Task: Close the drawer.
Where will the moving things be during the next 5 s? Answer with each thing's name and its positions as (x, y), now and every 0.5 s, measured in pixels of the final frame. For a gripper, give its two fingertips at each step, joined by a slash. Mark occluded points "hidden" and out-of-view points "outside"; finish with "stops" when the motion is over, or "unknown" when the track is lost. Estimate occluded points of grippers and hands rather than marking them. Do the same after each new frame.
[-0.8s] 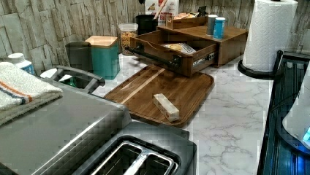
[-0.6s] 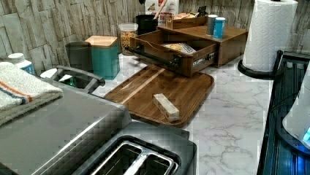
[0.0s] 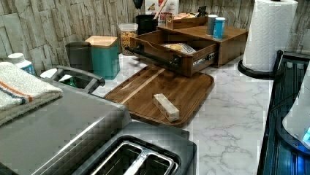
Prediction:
wooden drawer with black handle: (174, 51) (174, 51) (174, 51) (174, 51) (174, 51) (174, 51) (174, 51) (176, 50) (180, 48) (185, 46) (190, 44)
black robot gripper: (137, 9)/(139, 9) (135, 26)/(137, 27) (135, 46)/(138, 46) (137, 56)/(140, 57) (134, 55)/(137, 56) (134, 55)/(137, 56) (141, 62)/(144, 63) (151, 67)/(154, 68) (155, 65)/(158, 65) (157, 60)/(160, 60) (159, 56)/(162, 56)

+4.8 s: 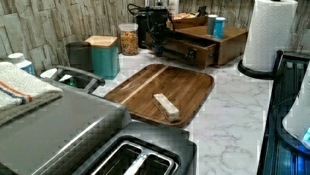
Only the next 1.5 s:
wooden drawer with black handle: (188, 45) (192, 44) (195, 43) (198, 41)
black robot gripper: (158, 57)/(161, 57) (162, 54)/(165, 55) (166, 52)/(169, 53) (170, 50)/(173, 50)

